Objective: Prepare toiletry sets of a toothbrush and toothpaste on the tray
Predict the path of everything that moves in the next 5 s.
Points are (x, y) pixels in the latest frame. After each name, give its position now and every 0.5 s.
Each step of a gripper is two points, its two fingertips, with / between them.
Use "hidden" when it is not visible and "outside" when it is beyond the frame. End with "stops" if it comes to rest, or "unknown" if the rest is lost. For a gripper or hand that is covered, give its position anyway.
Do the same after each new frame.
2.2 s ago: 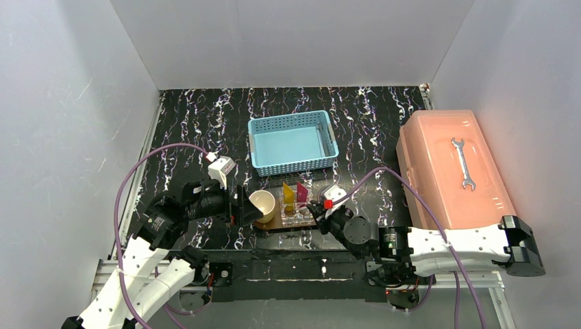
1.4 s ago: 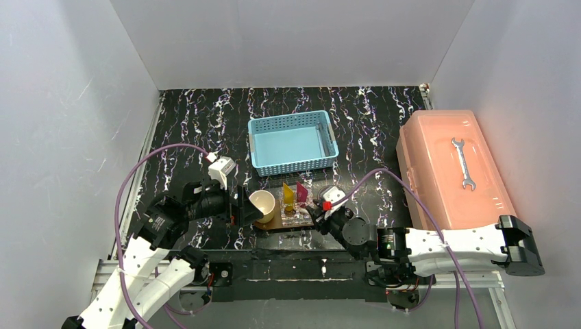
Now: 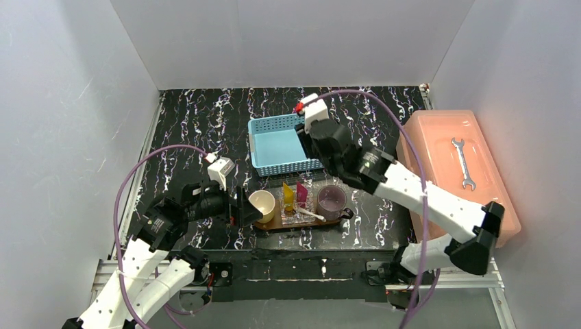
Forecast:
light blue toothbrush: hidden (322, 140) (322, 140) (321, 140) (319, 140) (317, 138) (315, 137) (308, 144) (307, 145) stops
gray toothbrush: hidden (327, 138) (327, 138) (325, 139) (323, 138) (322, 136) (320, 136) (315, 142) stops
robot's right gripper: (303, 137)/(315, 132) (319, 132)/(332, 128) (324, 137)/(339, 134) (325, 139)/(338, 136) (327, 138)/(334, 137) (331, 129)/(334, 129) (332, 118)/(335, 118) (334, 129)/(336, 128) (331, 137)/(334, 136) (326, 137)/(338, 134) (315, 125)/(326, 123)

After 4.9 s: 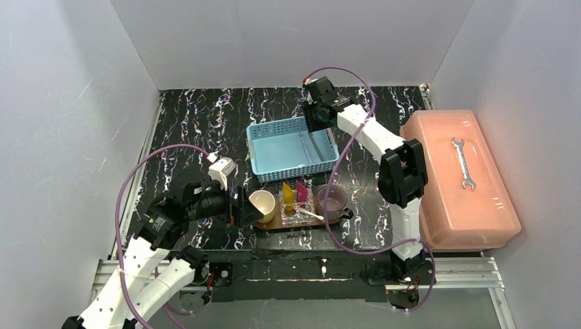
light blue toothbrush: (306, 148) (306, 148) (306, 148) (306, 148) (305, 147) (304, 144) (304, 139) (306, 136) (305, 169) (299, 192) (290, 206)
robot's left gripper: (245, 205)/(263, 215) (246, 205)/(263, 215) (246, 205)/(264, 215) (246, 205)/(264, 215) (246, 205)/(264, 215) (246, 205)/(263, 215) (246, 197)/(264, 207) (249, 186)/(265, 199) (256, 184)/(268, 201) (261, 185)/(269, 202) (266, 189)/(270, 201)
robot's right gripper: (309, 129)/(319, 126) (301, 143)/(311, 140) (300, 148)/(309, 146) (303, 147)/(304, 146) (303, 146)/(304, 146) (301, 129)/(301, 129) (301, 115)/(301, 115) (302, 128)/(302, 128) (296, 169)/(296, 169) (287, 189)/(287, 189) (279, 203)/(279, 203)

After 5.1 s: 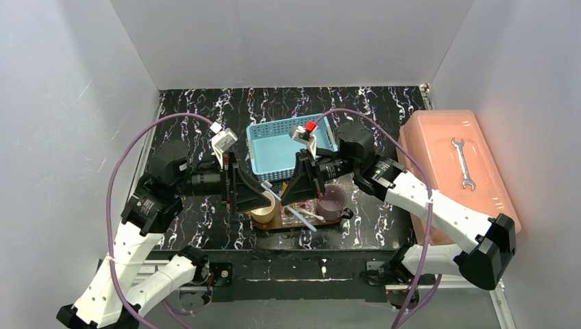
light blue toothbrush: (289, 207) (285, 212) (284, 213) (284, 214) (283, 214) (273, 220) (266, 219) (263, 214) hidden hidden hidden
robot's left gripper: (265, 188)/(270, 202) (267, 191)/(269, 199) (267, 192)/(268, 197) (267, 195)/(267, 195) (265, 197)/(265, 197) (257, 203)/(257, 203) (253, 201)/(253, 201) (251, 193)/(251, 193) (270, 199)/(270, 199) (279, 193)/(280, 193) (288, 191)/(289, 192)
robot's right gripper: (280, 202)/(280, 201) (276, 208)/(276, 208) (275, 210)/(275, 210) (274, 210)/(274, 210) (273, 210)/(273, 209) (276, 210)/(276, 201) (283, 194)/(287, 183) (290, 183)/(298, 175) (295, 180)/(305, 171) (301, 174)/(311, 166) (306, 176)/(316, 168)

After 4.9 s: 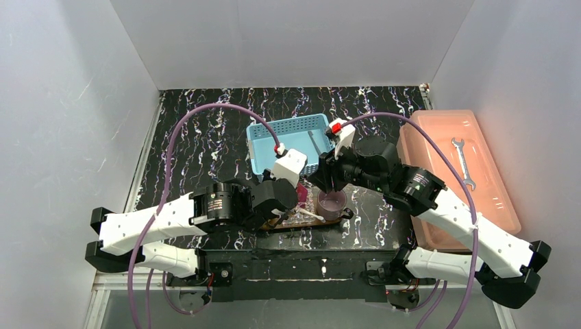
robot's left gripper: (290, 192)/(291, 192) (290, 198)/(291, 198) (286, 201)/(287, 201) (289, 201)/(289, 201) (288, 202)/(289, 202) (290, 201)/(291, 202) (286, 200)/(296, 207) (283, 187)/(303, 203) (271, 170)/(298, 192) (234, 149)/(263, 160) (204, 152)/(234, 156)
robot's right gripper: (307, 177)/(317, 169) (308, 179)/(318, 171) (308, 179)/(318, 171) (308, 179)/(318, 171) (307, 179)/(318, 171) (307, 182)/(318, 173) (307, 182)/(319, 173) (307, 181)/(320, 171) (305, 168)/(325, 155) (335, 132)/(358, 128) (355, 131)/(383, 129)

